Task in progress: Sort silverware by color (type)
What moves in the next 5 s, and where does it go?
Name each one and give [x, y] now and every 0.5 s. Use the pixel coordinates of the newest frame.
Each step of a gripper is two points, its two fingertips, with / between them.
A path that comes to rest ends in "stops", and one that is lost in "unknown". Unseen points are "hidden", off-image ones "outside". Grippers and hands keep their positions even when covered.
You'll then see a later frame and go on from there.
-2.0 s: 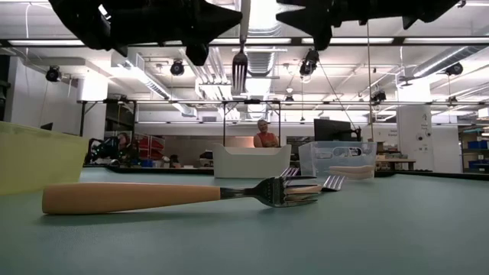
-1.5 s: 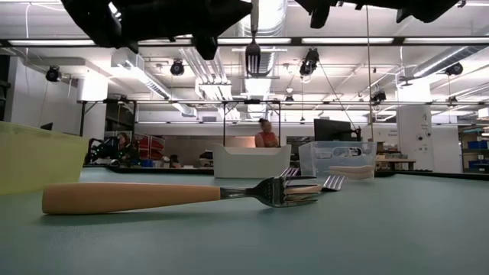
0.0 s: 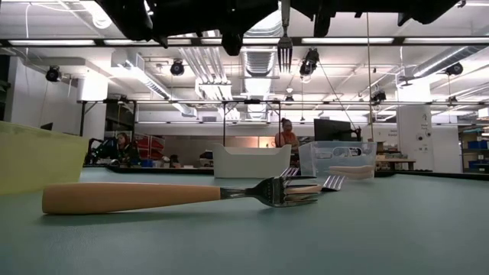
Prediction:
fork with pale gray handle: [285, 20] [283, 28] [272, 56] [259, 84] [254, 107] [251, 129] [252, 140] [252, 147] stops
robot's left gripper: [275, 4]/[275, 0] [249, 30]/[250, 20] [220, 33]/[222, 28] [196, 41]/[199, 38] [188, 45]/[192, 42] [190, 48]/[195, 46] [190, 47]/[196, 46] [188, 43]/[193, 41] [180, 43]/[185, 41] stops
robot's right gripper: outside [271, 10]/[272, 10] [257, 50]/[257, 50] [247, 73]/[247, 73] [241, 98]/[241, 98] [228, 107]/[229, 107] [235, 132]/[235, 132] stops

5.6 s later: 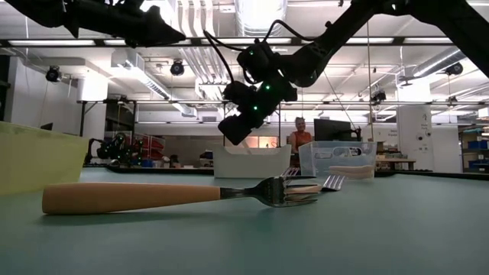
robot's left gripper: [179, 40]/[184, 38] [179, 39]/[184, 37] [179, 40]/[184, 37] [179, 40]/[184, 37] [179, 40]/[184, 37] [179, 40]/[185, 37] [179, 40]/[185, 37] [184, 46]/[189, 43] [195, 63]/[201, 58] [223, 59]/[229, 53] [240, 85]/[245, 83]
robot's right gripper: [233, 133]/[236, 131] [231, 133]/[236, 129] [234, 134]/[238, 130] [233, 134]/[239, 130] [234, 125]/[243, 120] [230, 120]/[240, 117] [230, 106]/[239, 104] [263, 92]/[270, 90] [300, 87]/[302, 87] [313, 95]/[313, 95] [309, 92]/[310, 92]

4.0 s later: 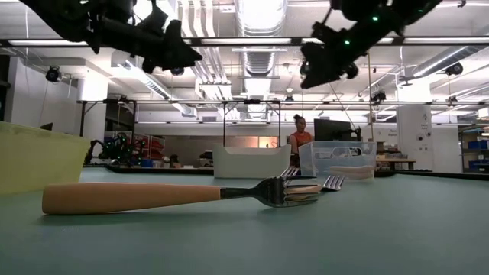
robot's left gripper: [195, 63]/[201, 58] [223, 59]/[229, 53] [240, 85]/[245, 83] [250, 114]/[255, 113] [251, 130]/[254, 131] [255, 138]/[258, 139] [253, 149]/[257, 150] [252, 149]/[258, 150] [254, 154]/[261, 154] [247, 161]/[253, 162] [242, 167]/[248, 168]
robot's right gripper: [300, 87]/[302, 87] [313, 95]/[313, 95] [309, 92]/[310, 92] [312, 94]/[313, 94] [315, 101]/[316, 101] [309, 90]/[310, 90] [312, 91]/[313, 91] [317, 95]/[317, 94] [319, 100]/[320, 100] stops

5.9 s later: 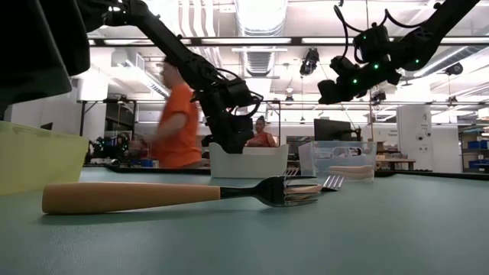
robot's left gripper: [236, 171]/[240, 171] [239, 168]/[239, 168] [239, 160]/[239, 160] [235, 161]/[236, 161] [236, 161]/[236, 161] [236, 161]/[236, 161] [234, 157]/[237, 158] [234, 140]/[237, 140] [216, 108]/[219, 104] [204, 93]/[205, 86] [210, 119]/[210, 114]
robot's right gripper: [318, 102]/[319, 102] [319, 102]/[319, 102] [319, 102]/[319, 102] [319, 102]/[319, 102] [319, 102]/[319, 102] [318, 102]/[319, 102] [314, 100]/[314, 100] [296, 105]/[297, 106] [284, 92]/[284, 93] [299, 96]/[300, 97] [313, 149]/[314, 150]

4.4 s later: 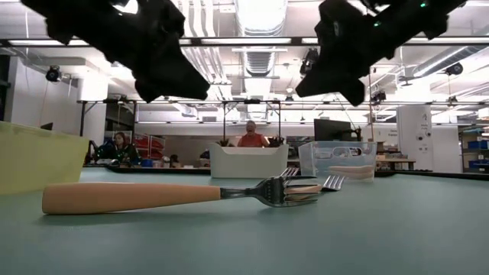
fork with wooden handle: [237, 186] [237, 186] [237, 186] [235, 186] [232, 186] [232, 186] [232, 186] [220, 149] [208, 113] [174, 65] [90, 42]
robot's left gripper: [206, 94]/[207, 87] [206, 108]/[206, 102] [236, 158]/[239, 158] [229, 174]/[233, 179] [228, 176]/[232, 180] [226, 177]/[232, 182] [222, 181]/[229, 187] [222, 191]/[228, 199] [225, 190]/[225, 191] [200, 38]/[200, 38] [113, 43]/[113, 43]
robot's right gripper: [296, 93]/[296, 95] [310, 137]/[311, 138] [328, 157]/[329, 157] [335, 166]/[336, 166] [336, 172]/[337, 172] [336, 172]/[337, 172] [337, 172]/[338, 172] [334, 170]/[335, 170] [333, 169]/[333, 169] [307, 144]/[307, 144] [303, 140]/[303, 140]

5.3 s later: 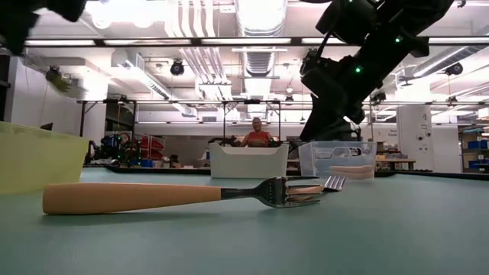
fork with wooden handle: [24, 67] [4, 115] hidden hidden hidden hidden hidden hidden hidden hidden hidden
robot's left gripper: [17, 52]/[17, 52] outside outside outside outside [30, 67]/[30, 66] outside outside outside outside outside

